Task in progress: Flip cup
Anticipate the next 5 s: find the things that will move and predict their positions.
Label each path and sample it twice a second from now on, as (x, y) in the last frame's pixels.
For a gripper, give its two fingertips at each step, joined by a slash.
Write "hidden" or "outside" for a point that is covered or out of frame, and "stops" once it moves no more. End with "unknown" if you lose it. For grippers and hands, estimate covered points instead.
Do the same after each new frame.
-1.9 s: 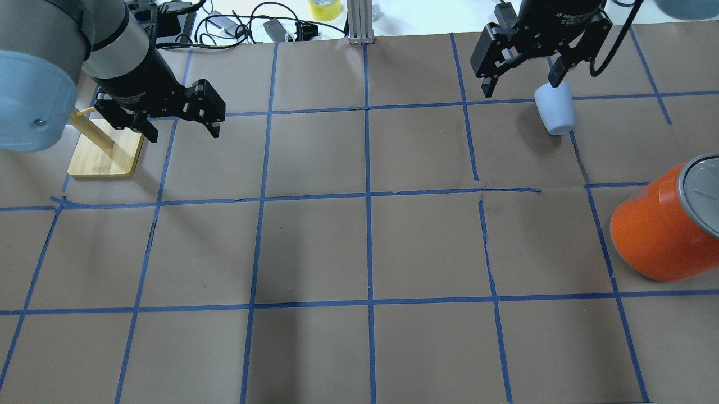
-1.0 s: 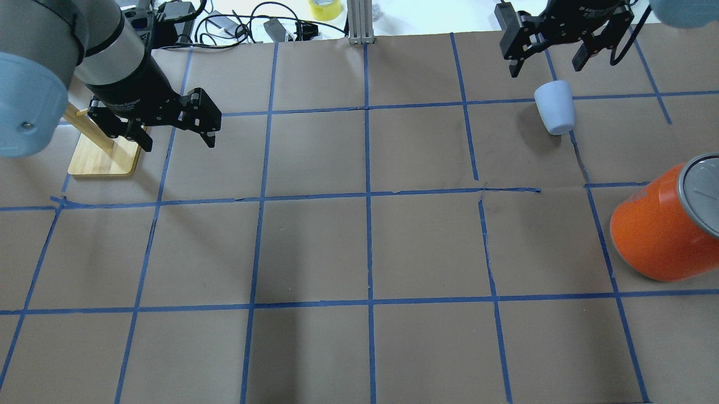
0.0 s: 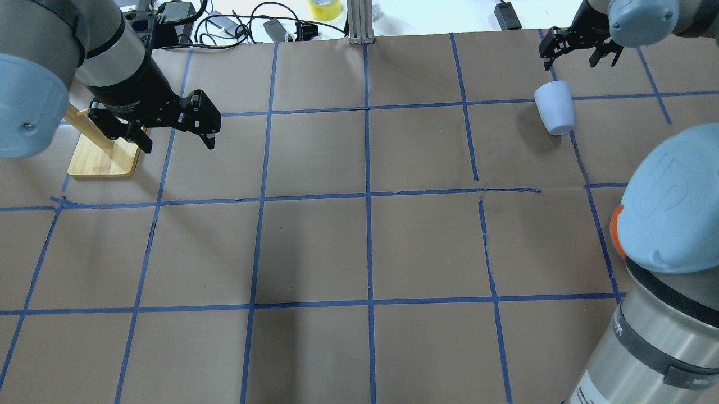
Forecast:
pale blue cup: (555, 109) (555, 109) (556, 109) (556, 109) (556, 109) (556, 110) (550, 109) (518, 107) (486, 104) (431, 113) (369, 144)
robot's left gripper: (154, 149)/(211, 144) (154, 149)/(211, 144) (154, 149)/(211, 144) (153, 148)/(210, 143) (153, 146)/(210, 142) (153, 146)/(210, 141) (154, 146)/(211, 141) (152, 144)/(209, 141) (138, 141)/(196, 135) (128, 139)/(185, 131) (127, 139)/(185, 132)
robot's right gripper: (549, 66)/(591, 64) (542, 81)/(581, 78) (540, 91)/(578, 88) (538, 93)/(575, 92) (535, 94)/(571, 94) (534, 97)/(570, 98) (538, 101)/(563, 101) (546, 98)/(559, 97) (501, 90)/(514, 87) (411, 109)/(422, 103) (344, 145)/(352, 135)

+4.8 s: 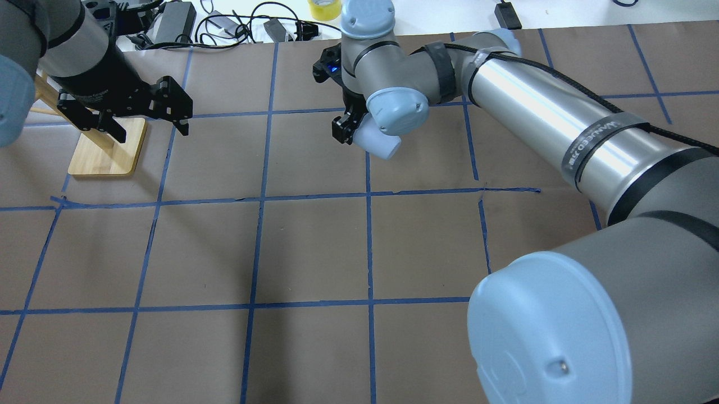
pale blue cup: (376, 137) (351, 160) hidden hidden hidden hidden (344, 175) stops
robot's left gripper: (127, 139)/(185, 131) (126, 140)/(184, 132) (128, 141)/(185, 134) (129, 142)/(186, 134) (129, 142)/(186, 135) (130, 143)/(186, 136) (129, 146)/(186, 139) (137, 146)/(192, 140) (200, 144)/(243, 132) (254, 148)/(288, 133) (287, 159)/(320, 146)
robot's right gripper: (357, 135)/(366, 127) (331, 166)/(335, 154) (330, 183)/(331, 170) (330, 185)/(332, 173) (329, 189)/(332, 170) (323, 192)/(328, 158) (330, 170)/(340, 132) (395, 148)/(418, 114) (473, 121)/(516, 93) (499, 105)/(557, 88) (518, 97)/(579, 83)

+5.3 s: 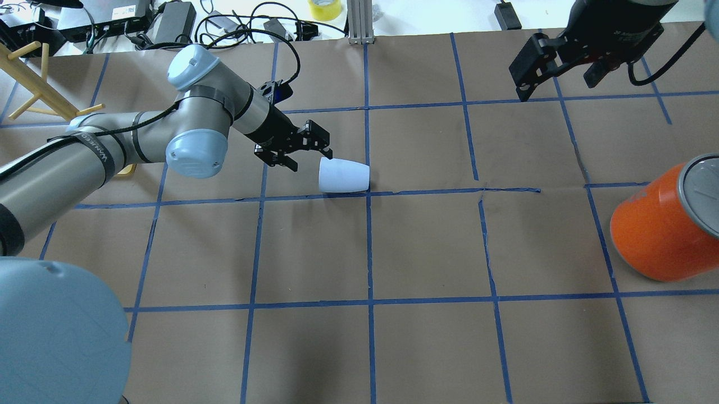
pale blue cup: (344, 175) (344, 175) (343, 176) (325, 160) (288, 133) (239, 111) (224, 119) (215, 129) stops
robot's left gripper: (298, 167)/(330, 155) (316, 176)/(347, 163) (332, 177)/(351, 167) (337, 155)/(340, 153) (302, 125)/(306, 124) (253, 107)/(257, 107) (232, 115)/(235, 115) (228, 128)/(232, 128) (225, 131)/(229, 131) (213, 129)/(235, 129) (183, 108)/(228, 108)

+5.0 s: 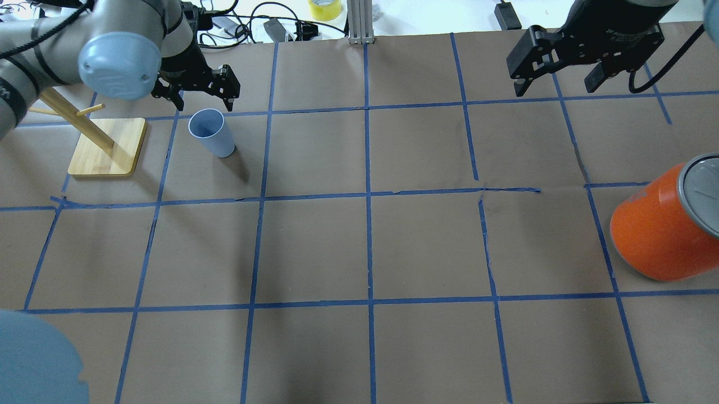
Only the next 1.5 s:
robot's left gripper: (184, 109)/(229, 109) (150, 110)/(205, 109) (139, 115)/(197, 114) (138, 126)/(197, 124)

